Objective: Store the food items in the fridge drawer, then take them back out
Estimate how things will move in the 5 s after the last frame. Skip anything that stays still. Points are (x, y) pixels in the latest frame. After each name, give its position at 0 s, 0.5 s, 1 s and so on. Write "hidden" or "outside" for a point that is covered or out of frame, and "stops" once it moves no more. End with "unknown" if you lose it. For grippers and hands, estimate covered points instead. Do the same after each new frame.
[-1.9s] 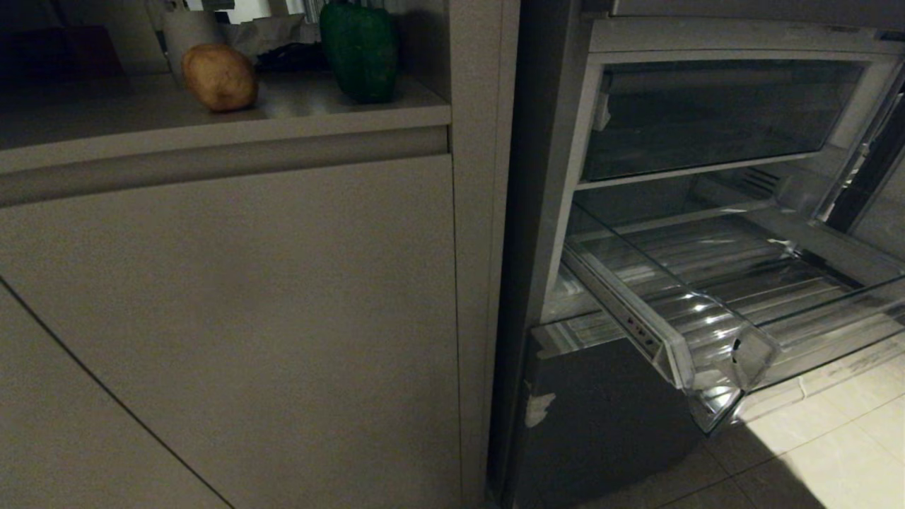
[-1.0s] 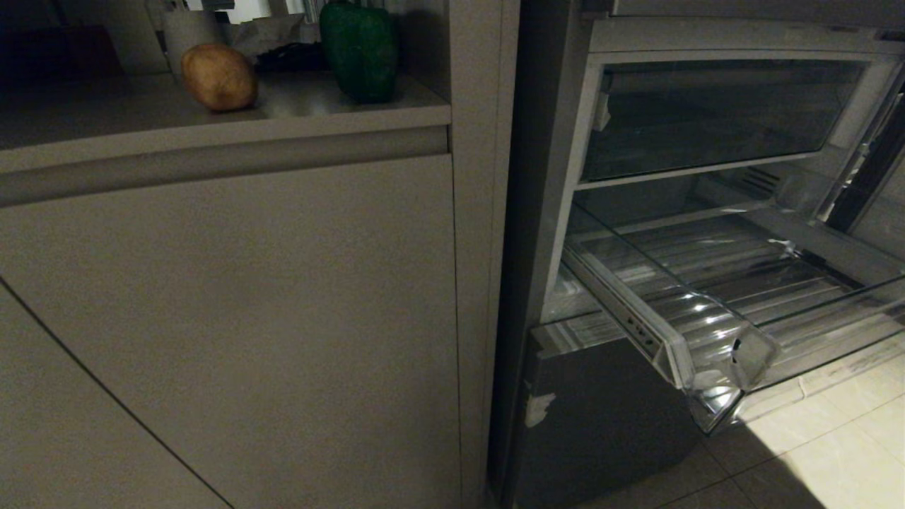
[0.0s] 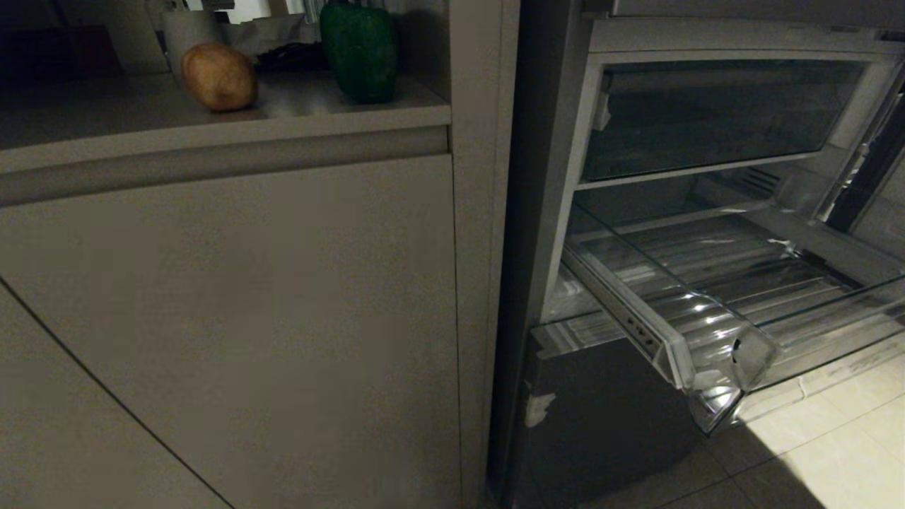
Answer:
brown potato: (219, 78) (219, 78) (219, 78) (224, 90) (240, 132) (263, 194) (277, 227) stops
green bell pepper: (361, 52) (361, 52) (361, 52) (362, 64) (369, 107) (380, 171) (384, 204) stops
robot's left gripper: outside outside outside outside outside outside outside outside outside (78, 379) (204, 213)

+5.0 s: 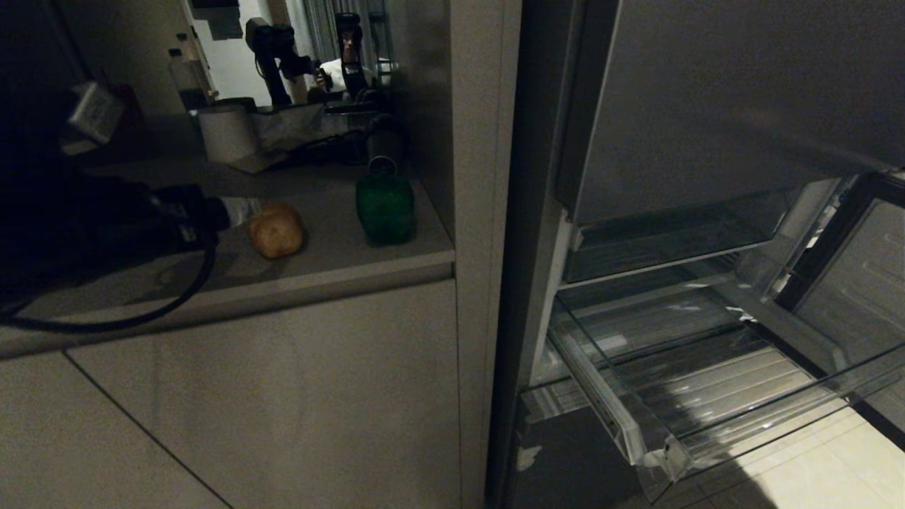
brown potato: (279, 230) (279, 230) (279, 230) (279, 230) (279, 230) (276, 225) (269, 218) (286, 233) (341, 277) (436, 296) (531, 314)
robot's left gripper: (204, 213) (258, 195) (262, 213) (265, 226) (267, 229) (272, 224) (254, 211) (279, 235) (344, 276) (437, 310) (548, 326)

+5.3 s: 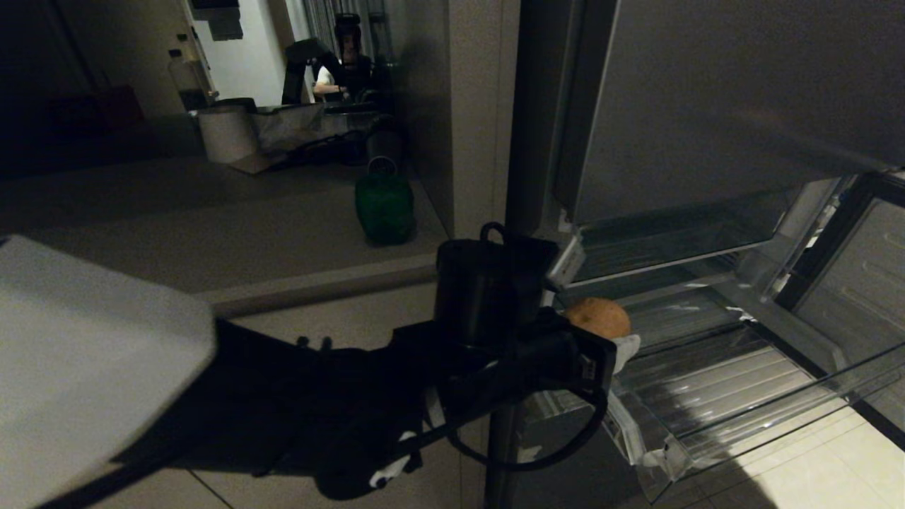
brown potato: (594, 327) (638, 329) (659, 323) (660, 323) (658, 325) (665, 321) (670, 317) (713, 374) (816, 363) (819, 368) (820, 370)
robot's left gripper: (587, 329) (638, 330) (659, 319) (657, 328) (654, 329) (658, 328) (667, 323) (687, 313) (707, 308) (696, 262) (683, 239)

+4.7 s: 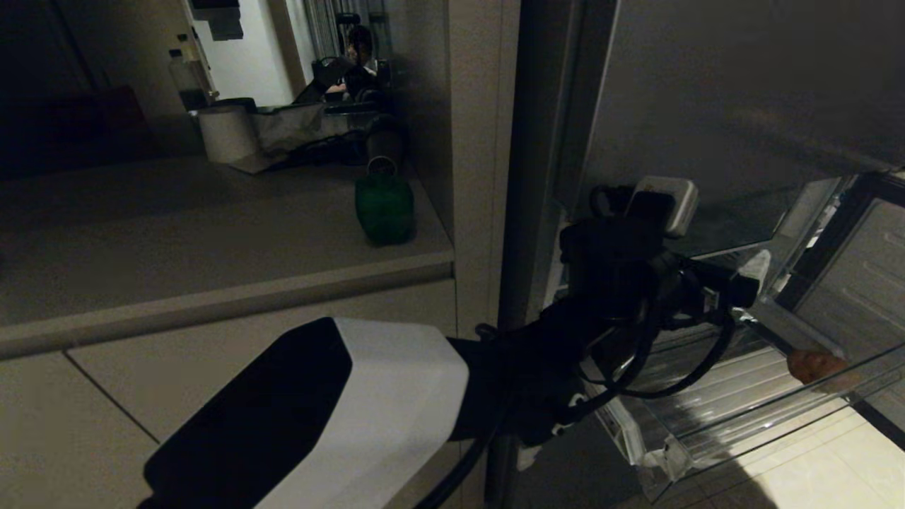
robot's left gripper: (695, 249) (674, 237) (627, 250) (577, 228) (500, 213) (462, 204) (423, 198) (383, 195) (382, 195) (366, 193) (365, 191)

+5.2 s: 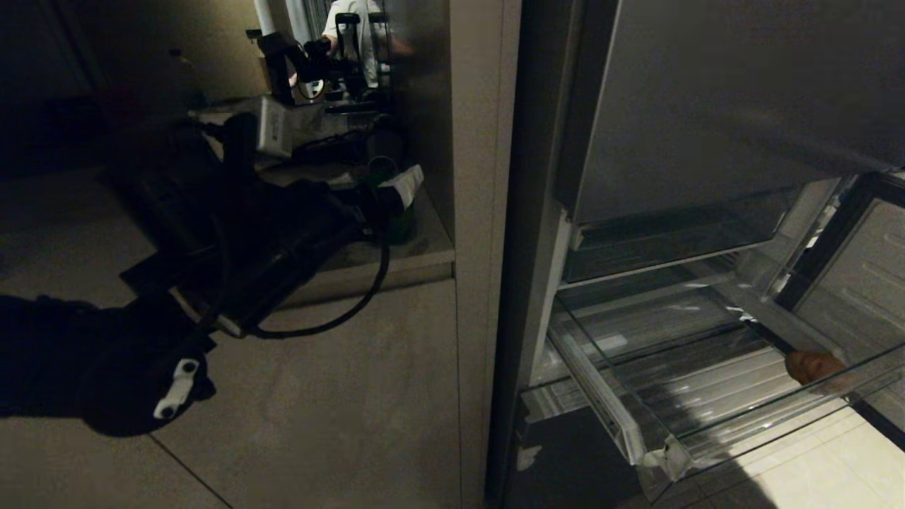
robot's left gripper: (369, 184) (367, 163) (356, 135) (332, 124) (352, 126) (362, 152) (364, 170) (362, 182) (361, 186) (366, 179) (363, 169)

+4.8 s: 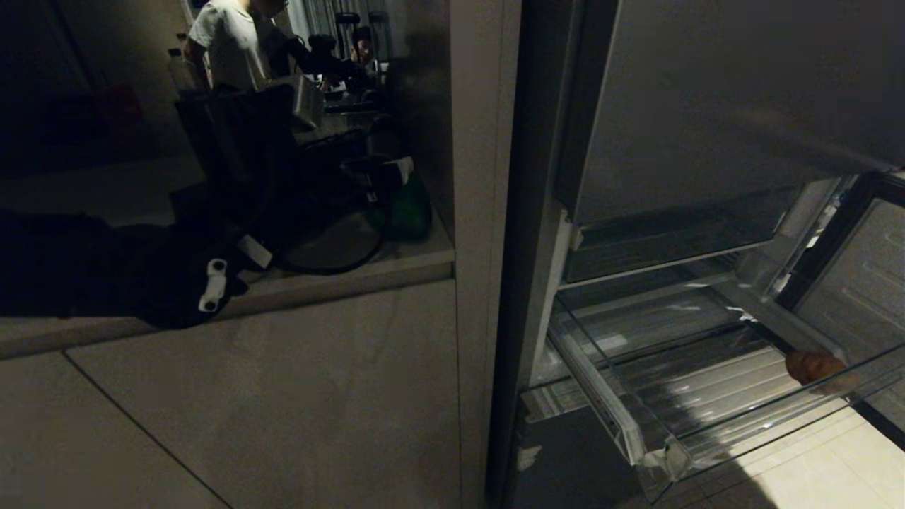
green bell pepper: (399, 206) (390, 207) (364, 209) (362, 209) (361, 209) (362, 209) (363, 209) (365, 210) (370, 211) (374, 213) (417, 243)
robot's left gripper: (365, 170) (363, 173) (370, 184) (363, 185) (355, 191) (357, 195) (361, 201) (362, 203) (363, 205) (368, 198) (423, 242)

